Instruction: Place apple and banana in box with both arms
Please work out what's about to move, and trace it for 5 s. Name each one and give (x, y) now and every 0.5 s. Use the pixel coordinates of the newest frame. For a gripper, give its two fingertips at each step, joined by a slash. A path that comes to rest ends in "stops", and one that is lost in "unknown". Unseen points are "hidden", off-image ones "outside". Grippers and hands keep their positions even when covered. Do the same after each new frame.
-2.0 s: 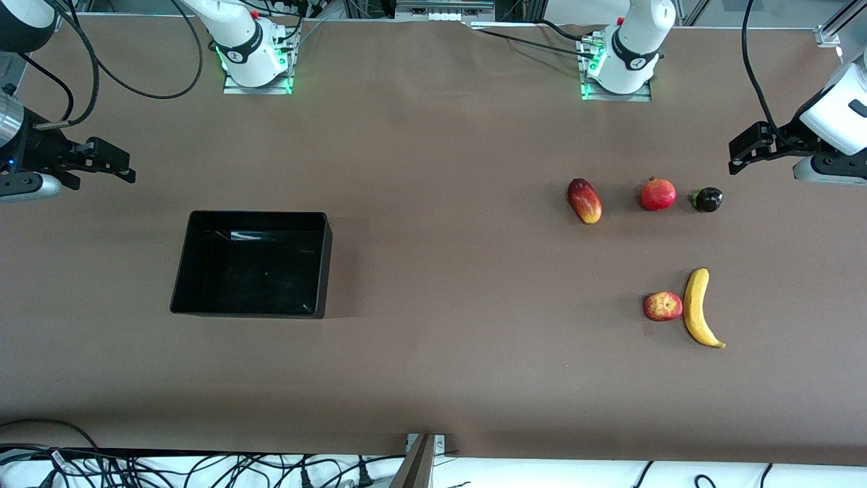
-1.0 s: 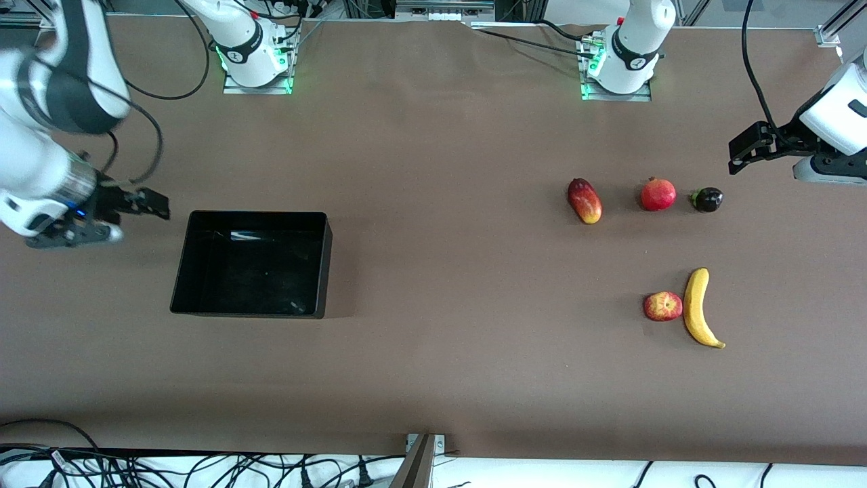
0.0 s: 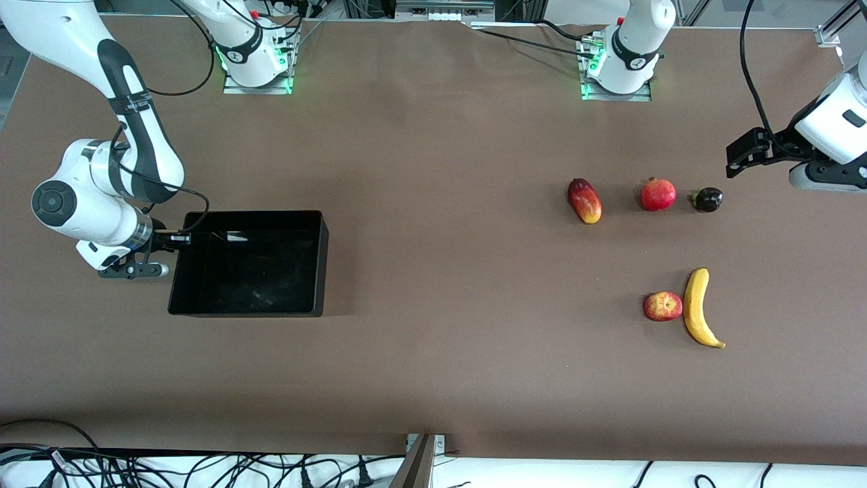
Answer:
black box: (248, 263) (244, 271) (325, 268) (394, 259) (460, 250) (497, 245) stops
red-yellow apple: (662, 306) (662, 306) (662, 306) (662, 306) (662, 306) (662, 306) (659, 303) (635, 279) hidden hidden hidden
robot's left gripper: (730, 174)/(787, 178) (700, 240)/(751, 244) (665, 303)/(707, 305) (648, 318)/(686, 320) (644, 322)/(681, 324) (644, 314)/(680, 316) (645, 312)/(669, 313) (593, 277)/(620, 274) (490, 234)/(516, 231) (449, 220)/(473, 218) (449, 221)/(481, 216)
robot's right gripper: (172, 248)/(191, 248) (181, 253)/(183, 253) (244, 257)/(246, 257) (376, 228)/(378, 228) (427, 223)/(429, 223) (423, 229)/(438, 229) (340, 249)/(381, 253) (157, 206)/(202, 211) (92, 167)/(139, 172) (92, 169)/(141, 174) (95, 175)/(144, 179)

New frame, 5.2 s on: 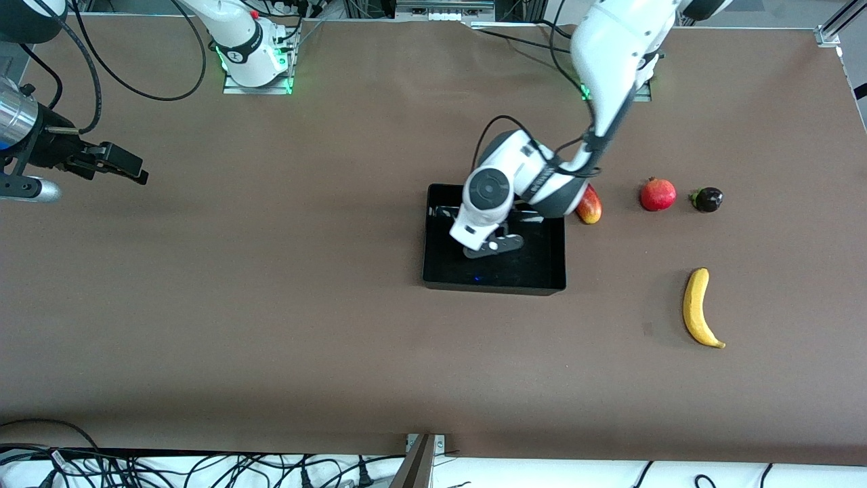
yellow banana: (699, 309) (699, 309) (699, 309) (697, 308) (689, 305) (621, 277) (553, 249) (507, 232) (509, 238) stops
robot's left gripper: (464, 224)/(498, 216) (609, 257)/(650, 253) (689, 292)/(730, 298) (674, 307)/(711, 315) (677, 301)/(691, 303) (614, 261)/(628, 261) (518, 226)/(532, 224) (491, 235)/(504, 233) (492, 240)/(505, 239) (501, 240)/(538, 233) (625, 214)/(671, 196)

